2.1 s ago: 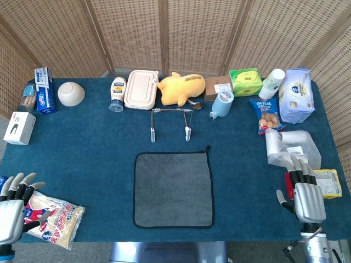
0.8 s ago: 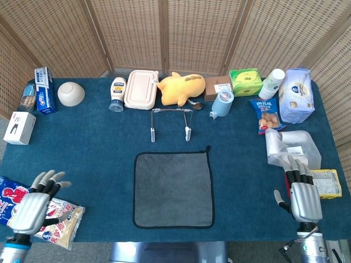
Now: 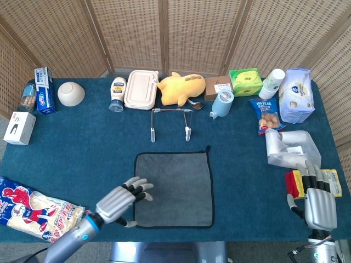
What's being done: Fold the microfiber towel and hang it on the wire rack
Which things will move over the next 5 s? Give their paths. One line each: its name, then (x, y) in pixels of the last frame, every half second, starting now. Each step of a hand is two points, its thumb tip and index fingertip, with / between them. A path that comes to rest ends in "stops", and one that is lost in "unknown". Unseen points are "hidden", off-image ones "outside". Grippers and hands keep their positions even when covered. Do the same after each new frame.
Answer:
left robot hand: (136, 223)/(152, 199) (156, 224)/(175, 201) (165, 230)/(185, 207) (170, 229)/(190, 207) (173, 228)/(193, 206) (176, 227)/(195, 205) (177, 227)/(197, 205) (178, 228)/(198, 207) (177, 223)/(196, 201) (175, 220)/(193, 199) (174, 219)/(189, 200)
right robot hand: (289, 195)/(297, 164) (293, 194)/(303, 163) (297, 194)/(307, 163) (301, 194)/(311, 163) (302, 195)/(313, 164) (303, 195)/(315, 165) stops

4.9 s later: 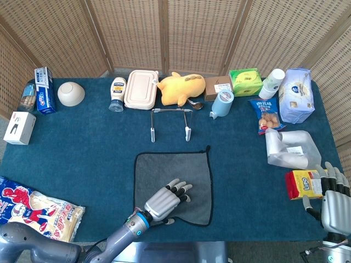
gray and blue microfiber towel: (173, 188) (173, 187) (173, 187) (173, 183) (172, 177) (174, 171) stops
left robot hand: (174, 220)/(190, 201) (176, 214)/(185, 201) (177, 212)/(178, 207) (174, 199)/(173, 196) (172, 179)/(171, 176) (177, 169)/(175, 165) (178, 168)/(177, 165) (177, 164)/(176, 161) (177, 165)/(176, 163) (177, 163)/(187, 136) (173, 167)/(184, 139)
right robot hand: (304, 196)/(317, 165) (305, 196)/(318, 166) (305, 197)/(318, 166) (305, 196)/(318, 166) (306, 198)/(319, 167) (308, 198)/(321, 168) (309, 199)/(323, 168) (310, 199)/(324, 169) (312, 200)/(325, 170) (310, 199)/(324, 170) (305, 198)/(318, 167)

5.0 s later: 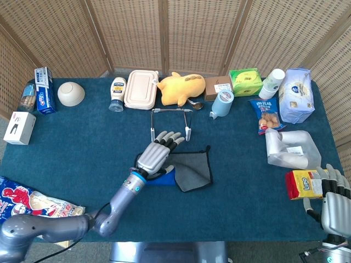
left robot hand: (173, 167)/(184, 139) (167, 167)/(177, 144) (148, 177)/(157, 159) (137, 182)/(145, 167) (143, 179)/(150, 166) (150, 177)/(154, 167) (150, 172)/(148, 168) (147, 164)/(145, 161) (146, 158)/(148, 151) (140, 159)/(143, 148) (138, 155)/(140, 143)
right robot hand: (305, 198)/(318, 167) (303, 197)/(315, 167) (296, 196)/(306, 166) (293, 196)/(303, 166) (298, 197)/(308, 167) (302, 198)/(313, 167) (303, 198)/(315, 168) (303, 198)/(315, 168) (304, 198)/(316, 168) stops

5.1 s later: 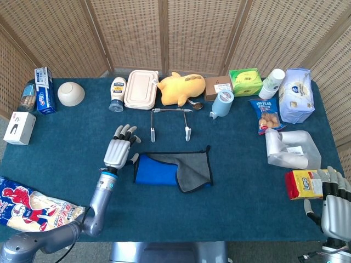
left robot hand: (138, 155)/(140, 142) (131, 162)/(134, 142) (98, 173)/(101, 150) (71, 190)/(71, 164) (64, 194)/(62, 167) (65, 193)/(63, 165) (67, 193)/(65, 166) (66, 193)/(64, 166) (64, 193)/(61, 166) (62, 194)/(59, 167) (61, 194)/(57, 166)
right robot hand: (306, 199)/(319, 169) (296, 195)/(305, 163) (271, 187)/(274, 156) (234, 194)/(228, 161) (210, 199)/(197, 168) (203, 197)/(187, 169) (200, 194)/(183, 168) (194, 191)/(176, 166) (185, 187)/(174, 173) (186, 182)/(179, 175) (189, 181)/(185, 179)

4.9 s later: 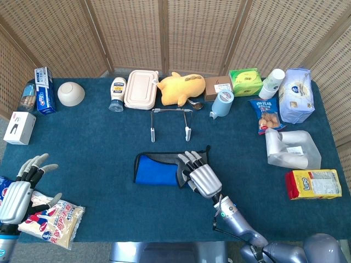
left robot hand: (61, 194)/(58, 166) (60, 194)/(56, 165) (61, 195)/(56, 165) (59, 196)/(54, 167) (56, 198)/(51, 169) (55, 199)/(50, 169) (55, 199)/(49, 169) (56, 198)/(51, 169) (60, 197)/(57, 168) stops
right robot hand: (189, 181)/(185, 180) (189, 178)/(185, 176) (191, 168)/(188, 166) (194, 164)/(191, 161) (196, 160)/(191, 150) (199, 158)/(192, 140) (200, 161)/(193, 142) (200, 162)/(194, 143) (201, 164)/(194, 144) (202, 170)/(195, 148) (202, 178)/(193, 154)

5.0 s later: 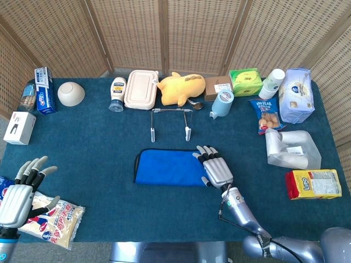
left robot hand: (59, 197)/(57, 168) (59, 197)/(57, 168) (61, 195)/(60, 167) (67, 188)/(73, 162) (81, 179)/(93, 157) (109, 172)/(124, 153) (125, 169)/(142, 152) (132, 169)/(149, 152) (135, 168)/(152, 152) (138, 168)/(156, 152) (144, 167)/(158, 159)
right robot hand: (202, 178)/(193, 154) (205, 181)/(195, 156) (210, 175)/(203, 147) (232, 170)/(230, 139) (246, 174)/(248, 142) (254, 174)/(258, 142) (261, 175)/(268, 143) (265, 175)/(273, 143) (268, 175)/(276, 143) (269, 175)/(278, 144) (271, 176)/(280, 144)

